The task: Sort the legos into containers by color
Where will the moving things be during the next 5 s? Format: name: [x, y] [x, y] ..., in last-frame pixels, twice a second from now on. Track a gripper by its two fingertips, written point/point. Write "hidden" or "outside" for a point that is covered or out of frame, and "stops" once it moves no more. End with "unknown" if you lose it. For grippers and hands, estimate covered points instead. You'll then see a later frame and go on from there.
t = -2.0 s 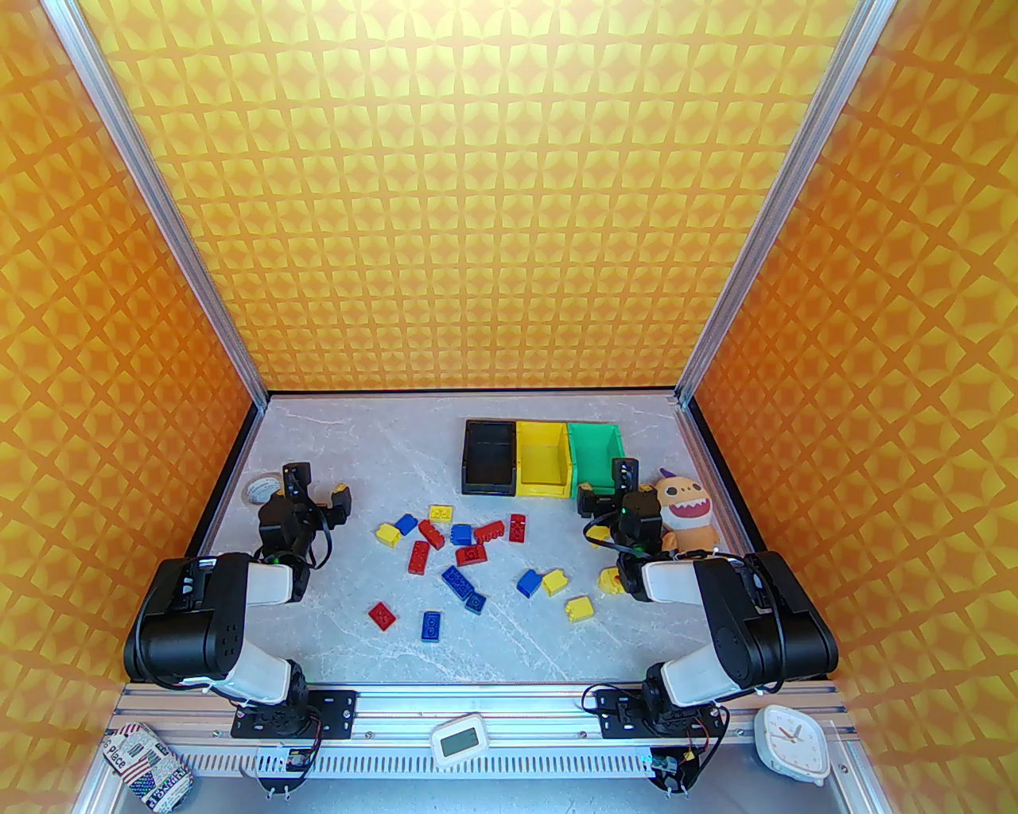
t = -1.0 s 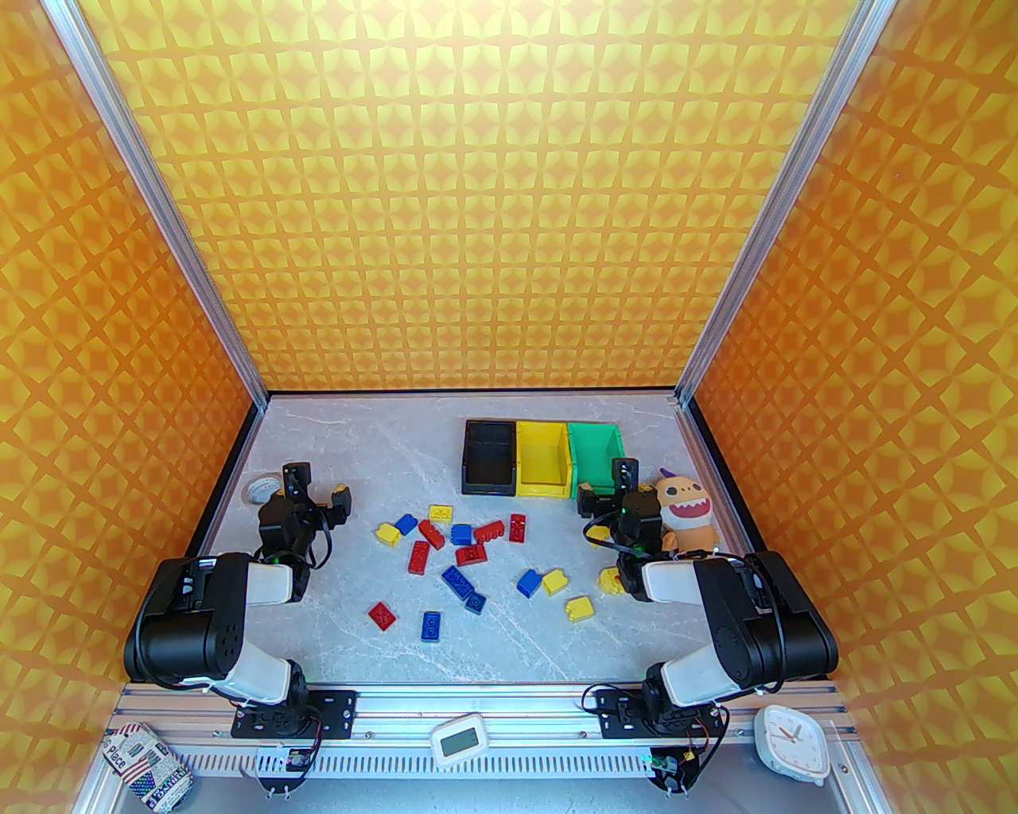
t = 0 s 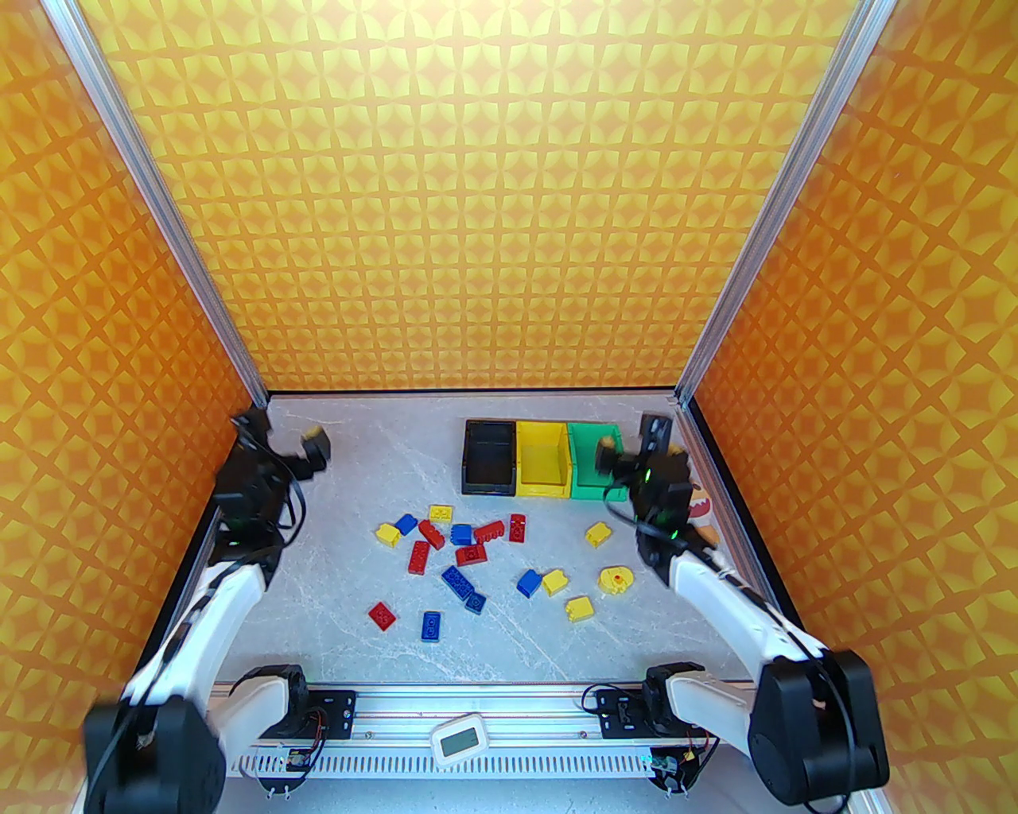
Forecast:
yellow lego brick: [388, 534] [388, 534] [388, 534] hidden hidden [393, 533] [392, 534] [390, 533] [406, 494] [432, 450] [474, 434]
left gripper: [259, 420]/[313, 432] [275, 413]/[336, 434] [338, 472]/[375, 498] [368, 501]/[397, 526] [380, 508]/[405, 527] [383, 514]/[406, 526] [382, 521]/[403, 527] [380, 524]/[400, 528] [396, 486]/[416, 489] [422, 442]/[443, 445] [464, 427]/[484, 431]
right gripper: [606, 444]/[654, 425] [587, 461]/[635, 421] [564, 478]/[608, 432] [561, 487]/[603, 438] [563, 491]/[603, 442] [565, 494]/[603, 444] [565, 496]/[603, 445] [566, 496]/[604, 446] stops

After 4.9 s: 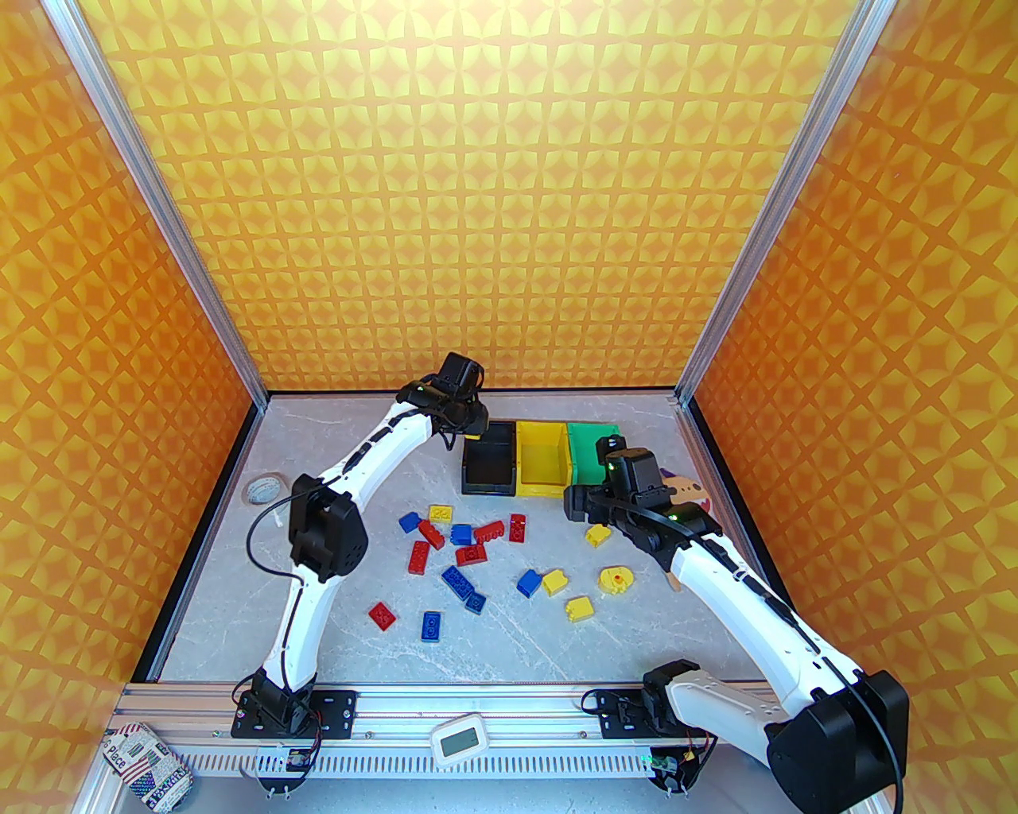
yellow lego brick: [472, 431] [479, 445] stops
left gripper: [463, 425]/[482, 428] [469, 439]/[490, 442] [457, 403]/[482, 430] [432, 408]/[459, 453] [401, 450]/[431, 499] [394, 452]/[426, 502] [392, 452]/[424, 502] [391, 451]/[422, 502] [387, 449]/[420, 500] [379, 446]/[415, 499] [371, 444]/[410, 498]
right gripper: [569, 502]/[608, 452] [571, 506]/[609, 455] [556, 515]/[588, 464] [534, 530]/[559, 480] [513, 541]/[532, 501] [506, 537]/[525, 509] [506, 534]/[524, 519] [508, 531]/[526, 523] [521, 513]/[538, 506] [551, 477]/[568, 471] [581, 440]/[598, 436]

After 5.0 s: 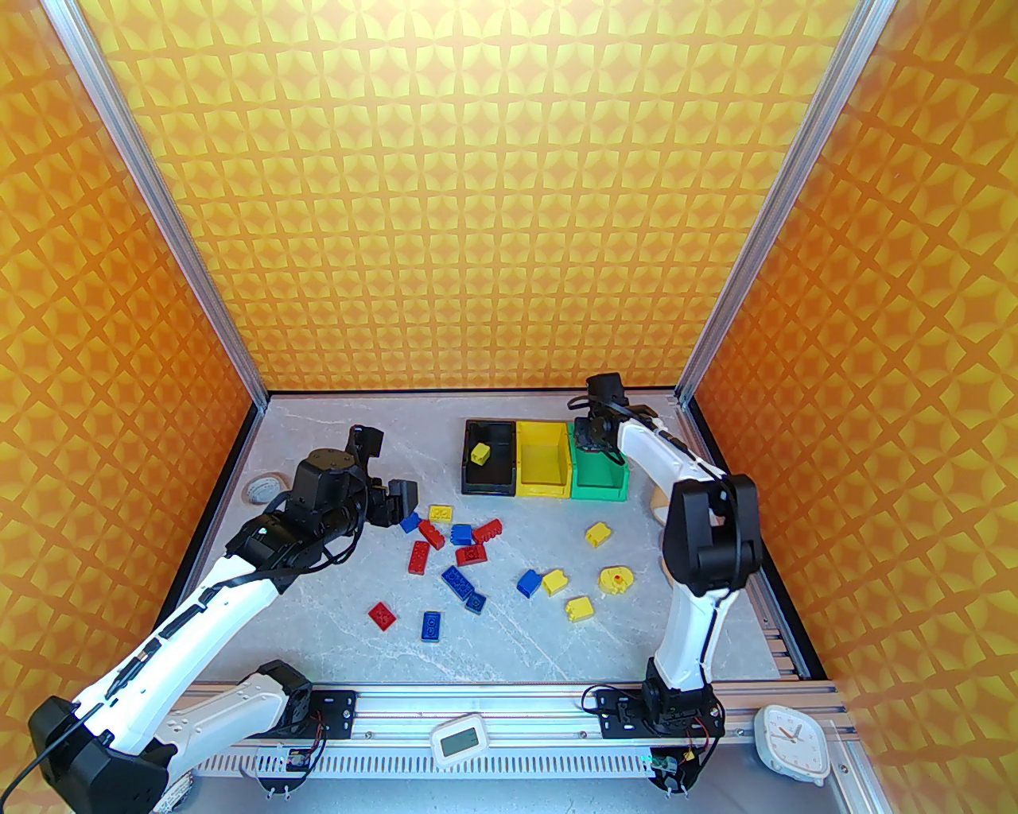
yellow lego brick: [441, 514] [441, 514] [441, 514] [441, 514] hidden hidden [441, 514] [452, 503] [470, 485] [486, 471] [488, 473]
left gripper: [371, 444]/[410, 498] [371, 445]/[410, 500] [371, 447]/[410, 502] [375, 452]/[414, 506] [406, 473]/[436, 510] [429, 487]/[453, 512] [436, 500]/[454, 514] [447, 490]/[464, 500] [467, 465]/[486, 476] [479, 442]/[500, 457] [465, 426]/[488, 459]
right gripper: [581, 440]/[598, 436] [554, 457]/[570, 436] [527, 473]/[542, 436] [499, 498]/[514, 448] [506, 508]/[522, 459] [511, 511]/[527, 462] [514, 511]/[530, 461] [519, 513]/[536, 462] [526, 515]/[543, 463] [531, 520]/[548, 468] [529, 537]/[543, 484]

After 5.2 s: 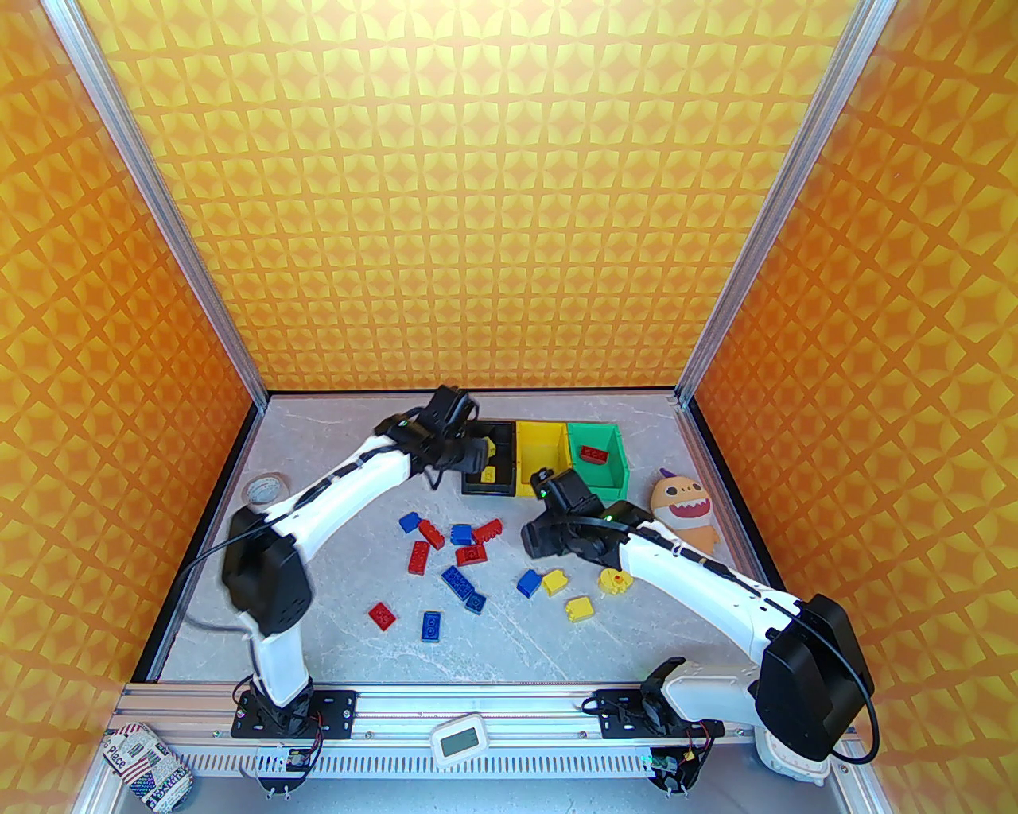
small blue lego brick: [528, 583] hidden hidden hidden hidden hidden hidden [539, 461] stops
left gripper: [460, 421]/[484, 460] [421, 425]/[449, 471] [411, 423]/[441, 471] [409, 423]/[439, 471] [405, 426]/[436, 475] [401, 425]/[432, 475] [395, 425]/[428, 476] [388, 425]/[423, 477] [401, 471]/[429, 513] [414, 514]/[435, 548] [420, 520]/[437, 553]
right gripper: [528, 542]/[541, 490] [513, 580]/[524, 535] [512, 594]/[526, 562] [518, 592]/[532, 573] [516, 577]/[530, 561] [528, 501]/[542, 485] [531, 471]/[547, 455] [530, 459]/[549, 441] [537, 474]/[555, 440] [544, 488]/[561, 439] [542, 491]/[560, 440]

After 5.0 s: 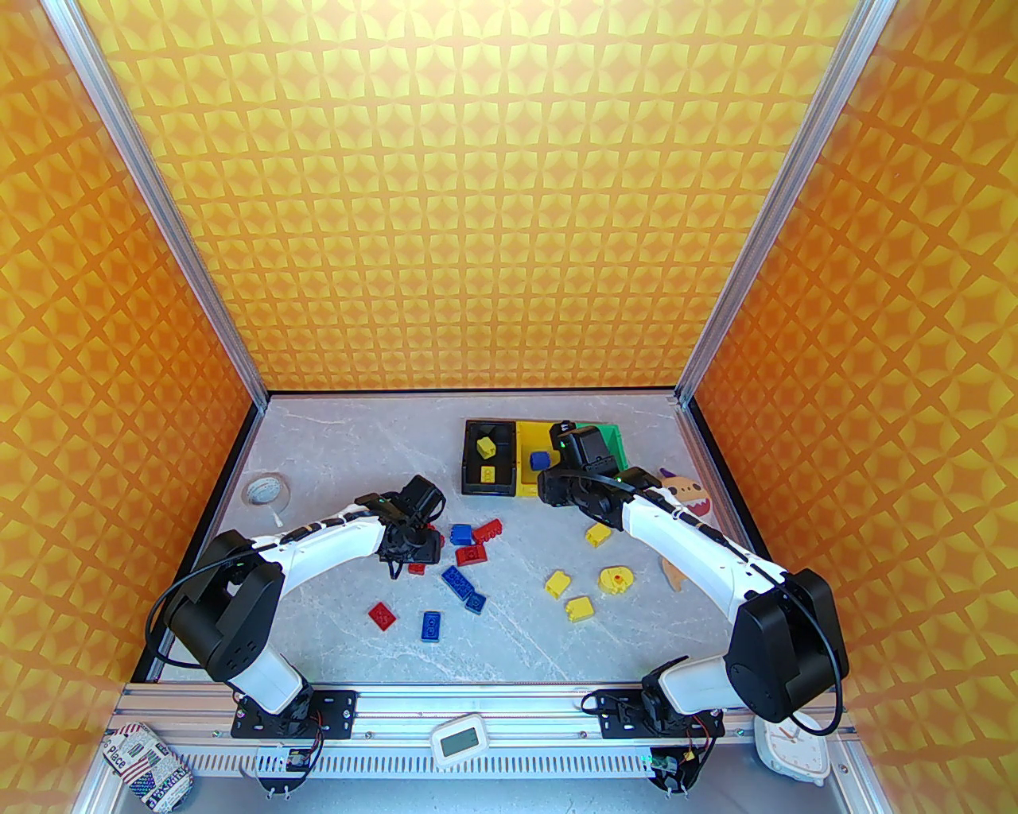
long blue lego brick: [458, 582] [458, 582] [458, 582] [459, 585] [461, 588] [461, 587] [483, 541] [503, 506] [517, 491] [532, 475] [534, 472]
left gripper: [420, 520]/[437, 553] [436, 518]/[452, 555] [458, 550]/[477, 582] [456, 561]/[475, 582] [454, 573]/[473, 582] [453, 575]/[472, 579] [475, 527]/[494, 533] [496, 479]/[516, 492] [511, 443]/[532, 466] [527, 406]/[549, 441] [491, 402]/[514, 450]
right gripper: [542, 491]/[560, 440] [538, 494]/[553, 444] [534, 496]/[550, 447] [534, 497]/[550, 448] [534, 499]/[550, 449] [534, 502]/[550, 453] [546, 507]/[564, 458] [555, 509]/[576, 460] [560, 511]/[582, 461] [565, 512]/[587, 462] [533, 531]/[546, 479]

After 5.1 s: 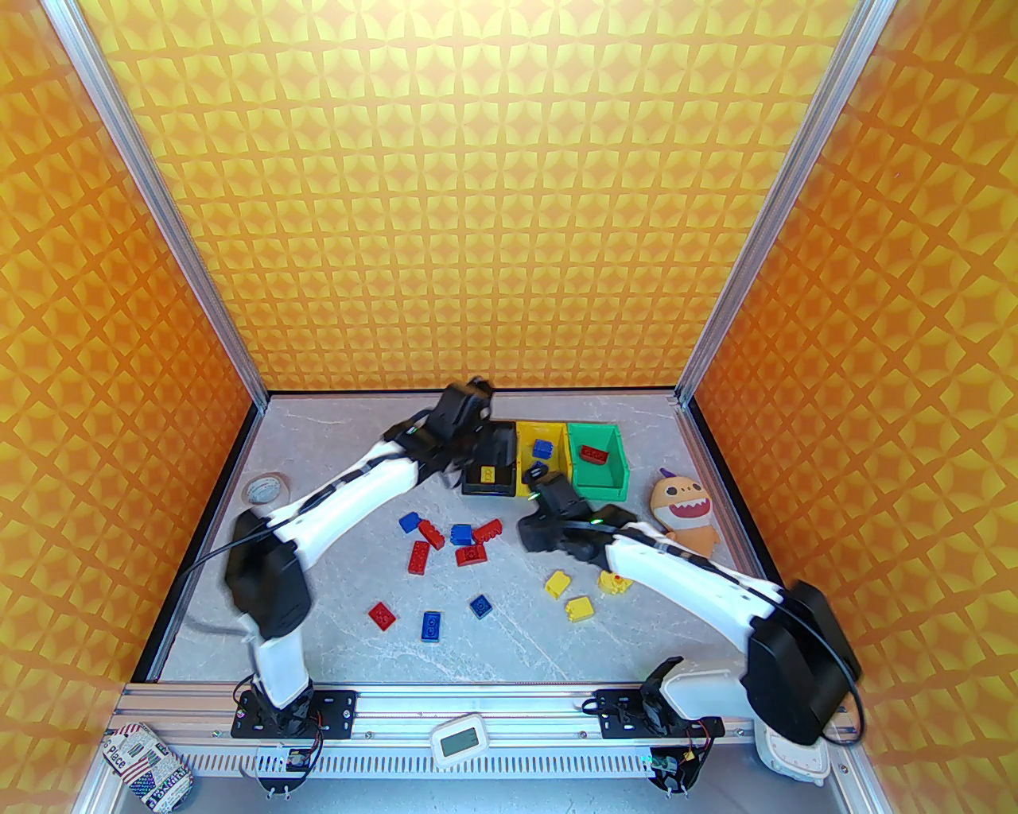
red lego brick: [471, 555] [471, 555] [471, 555] [473, 540] [475, 525] [496, 501] [552, 464] hidden [600, 466] [601, 475] hidden
left gripper: [482, 402]/[504, 453] [409, 440]/[440, 486] [404, 437]/[437, 482] [402, 437]/[436, 482] [401, 437]/[435, 482] [401, 438]/[435, 483] [413, 439]/[445, 487] [428, 440]/[459, 488] [431, 440]/[463, 490] [484, 482]/[503, 536] [542, 529]/[546, 585]
right gripper: [525, 536]/[536, 483] [477, 563]/[482, 515] [469, 574]/[466, 529] [473, 557]/[469, 521] [477, 540]/[472, 513] [498, 514]/[493, 494] [566, 471]/[571, 455] [595, 460]/[612, 454] [589, 455]/[612, 444] [588, 464]/[616, 439] [585, 474]/[617, 440]

